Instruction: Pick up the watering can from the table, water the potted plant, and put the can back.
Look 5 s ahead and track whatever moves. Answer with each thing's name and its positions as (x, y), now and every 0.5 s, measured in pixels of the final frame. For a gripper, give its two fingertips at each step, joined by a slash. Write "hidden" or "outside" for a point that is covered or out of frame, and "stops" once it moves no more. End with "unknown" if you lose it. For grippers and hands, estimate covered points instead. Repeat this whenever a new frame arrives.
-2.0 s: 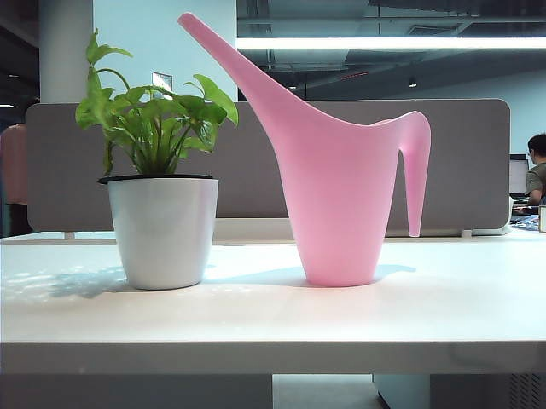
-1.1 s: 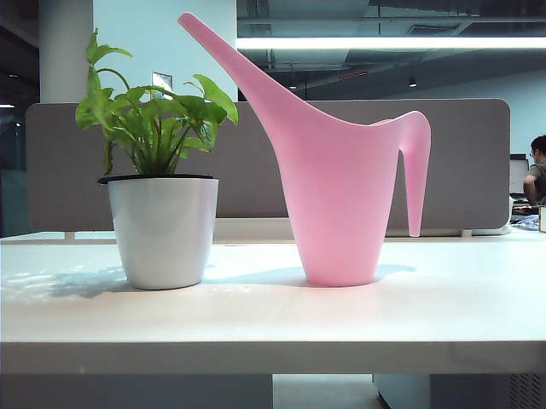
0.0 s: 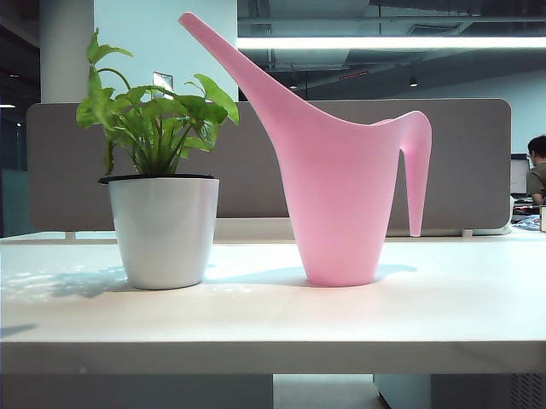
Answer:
pink watering can: (328, 169) (328, 169) (328, 169) (328, 169) (329, 168) (334, 152) (353, 29) (358, 40) (359, 88) (357, 83) (347, 103)
robot's right gripper: outside outside (467, 112)/(489, 111) (425, 163)/(455, 162) (391, 165)/(421, 164) (406, 137)/(419, 137) outside outside (372, 3)/outside outside (394, 68)/(407, 60)

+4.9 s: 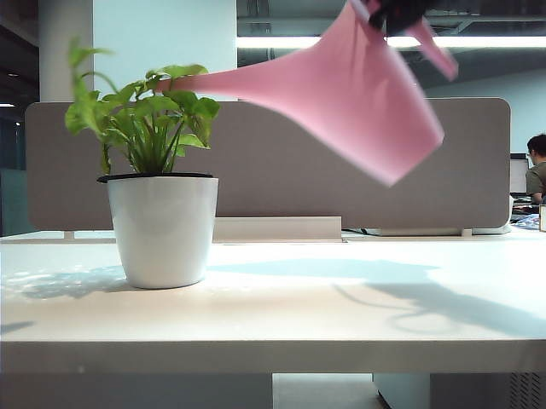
pink watering can: (348, 92) (343, 148) (340, 173) stops
robot's right gripper: (391, 41)/(403, 31) (418, 142)/(436, 139) (425, 161)/(444, 160) (407, 170)/(469, 164) (433, 148)/(501, 146) (539, 98)/(542, 98) outside outside outside outside outside

